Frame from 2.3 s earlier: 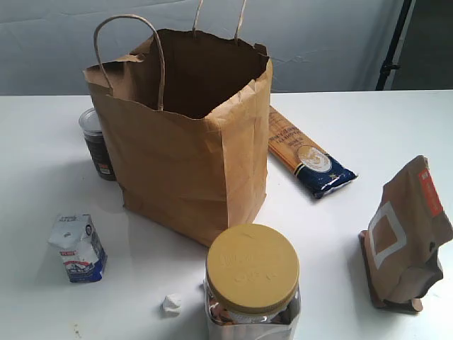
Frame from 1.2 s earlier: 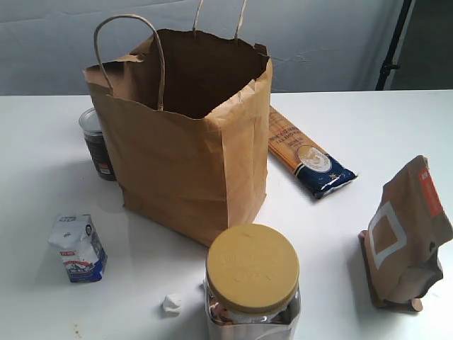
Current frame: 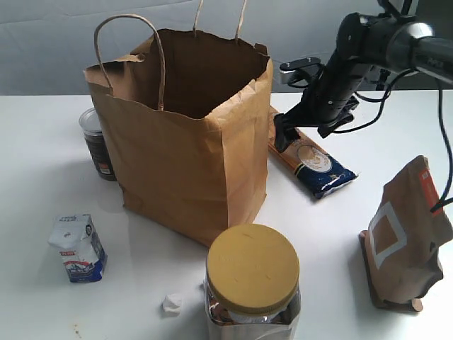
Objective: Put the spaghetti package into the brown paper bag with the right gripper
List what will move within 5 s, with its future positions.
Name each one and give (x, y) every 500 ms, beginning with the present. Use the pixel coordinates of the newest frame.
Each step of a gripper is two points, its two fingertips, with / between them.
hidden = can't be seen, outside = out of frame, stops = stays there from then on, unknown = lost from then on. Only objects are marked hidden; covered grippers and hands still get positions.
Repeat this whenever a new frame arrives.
orange and blue spaghetti package: (299, 147) (299, 147) (306, 150) (314, 116) (350, 105) (342, 73) (265, 30) (204, 36) (192, 55) (185, 73) (183, 138)
brown paper bag with handles: (184, 135) (184, 135) (184, 135) (184, 135) (184, 135) (184, 135) (184, 135) (184, 135) (186, 135) (191, 140) (199, 158)
robot's right gripper: (276, 149)/(316, 135) (276, 165)/(311, 144) (295, 170)/(315, 159) (297, 122)/(316, 116) (332, 112)/(355, 107) (340, 76)/(370, 69) outside (170, 19)/(199, 9) (182, 66)/(207, 53) (189, 86)/(211, 71) (179, 76)/(215, 52)

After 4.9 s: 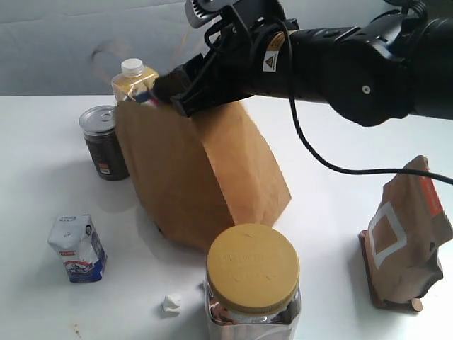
robot's right gripper: (180, 78)/(216, 53) (181, 65)/(219, 42) outside (438, 120)/(438, 120) outside outside outside outside outside outside outside

